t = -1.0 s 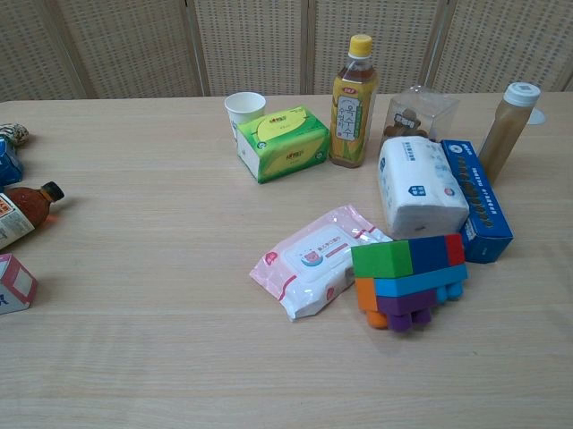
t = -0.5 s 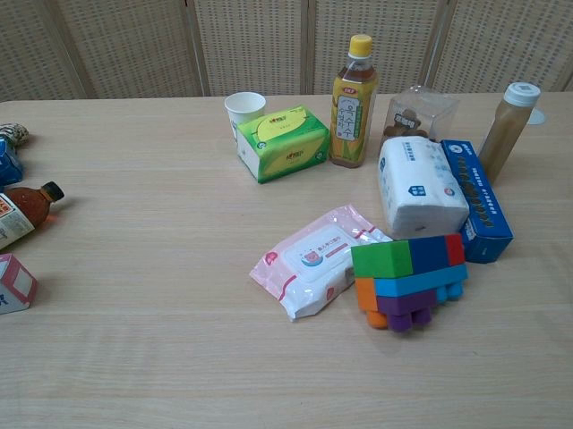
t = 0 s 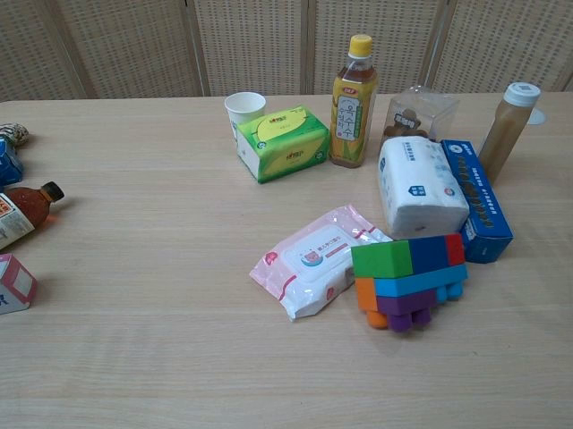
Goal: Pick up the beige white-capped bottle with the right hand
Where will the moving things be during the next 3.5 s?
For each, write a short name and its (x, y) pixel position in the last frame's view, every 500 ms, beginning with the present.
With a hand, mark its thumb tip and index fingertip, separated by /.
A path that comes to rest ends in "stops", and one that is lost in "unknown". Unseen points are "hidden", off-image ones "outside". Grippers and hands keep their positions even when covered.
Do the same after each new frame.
beige white-capped bottle: (506, 134) (506, 134) (506, 134) (506, 134) (501, 133) (511, 135) (542, 103) hidden
five-fingered robot hand: outside (514, 109)/(533, 66) (511, 106)/(533, 77) (499, 129)/(523, 108) (482, 148)/(508, 118) (489, 155)/(517, 116) (522, 119)/(541, 77) outside

